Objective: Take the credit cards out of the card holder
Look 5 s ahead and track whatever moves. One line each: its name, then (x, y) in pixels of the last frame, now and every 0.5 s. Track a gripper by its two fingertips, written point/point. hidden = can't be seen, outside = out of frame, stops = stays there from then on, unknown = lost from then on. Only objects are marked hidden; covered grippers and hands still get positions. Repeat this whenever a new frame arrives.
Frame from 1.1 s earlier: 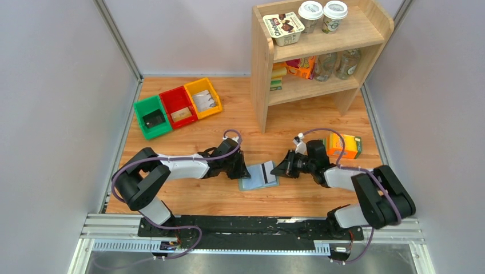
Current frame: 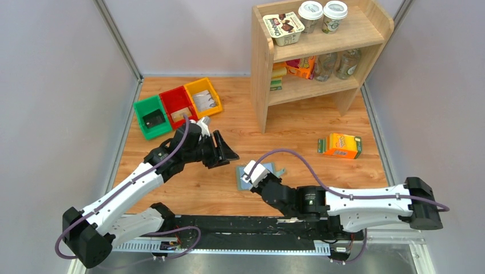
silver credit card: hidden (243, 166) (237, 157) (217, 136) (207, 117) (204, 105) (203, 100) stops
robot's left gripper: (230, 161)/(238, 157) (237, 162)/(243, 158) (238, 157)/(238, 157) (212, 135)/(212, 135) (200, 96)/(200, 96) (200, 102)/(205, 99) (189, 96)/(197, 91) (181, 146)/(190, 144) (176, 152)/(186, 152) stops
robot's right gripper: (256, 172)/(256, 172) (247, 170)/(247, 170) (244, 170)/(248, 165) (268, 152)/(291, 146) (278, 156)/(300, 155) (278, 155)/(299, 154) (261, 158)/(282, 153) (244, 179)/(264, 170) (247, 178)/(260, 174) (255, 170)/(276, 168) (298, 149)/(320, 156)

